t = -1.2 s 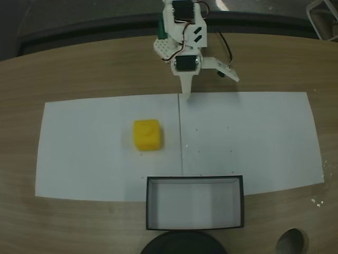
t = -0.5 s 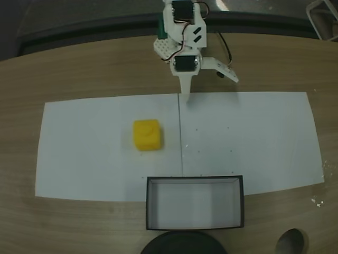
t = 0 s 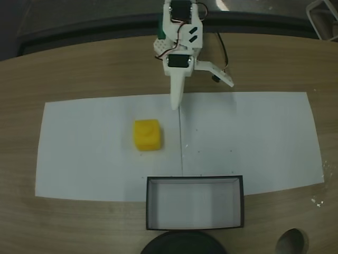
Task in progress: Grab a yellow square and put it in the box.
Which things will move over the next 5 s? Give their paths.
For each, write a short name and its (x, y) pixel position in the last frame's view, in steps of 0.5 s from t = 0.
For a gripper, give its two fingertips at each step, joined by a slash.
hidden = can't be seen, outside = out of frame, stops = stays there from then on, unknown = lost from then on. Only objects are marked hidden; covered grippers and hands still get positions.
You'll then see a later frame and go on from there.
yellow block: (147, 135) (147, 135) (147, 135) (147, 133) (147, 132) (159, 147) (180, 173) (200, 199) (207, 206) (204, 201) (204, 201)
white robot gripper: (174, 110)/(175, 108) (153, 82)/(157, 87) (152, 133)/(154, 123) (150, 135)/(152, 121) (148, 137)/(151, 120) (160, 152)/(162, 135) (182, 176)/(181, 159) (204, 200)/(200, 184) (216, 149)/(212, 140) (220, 47)/(218, 49) (191, 51)/(190, 54)

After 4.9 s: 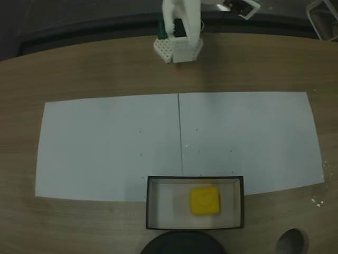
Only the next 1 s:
white robot gripper: (194, 43)/(193, 46) (177, 83)/(178, 84) (184, 108)/(184, 106)

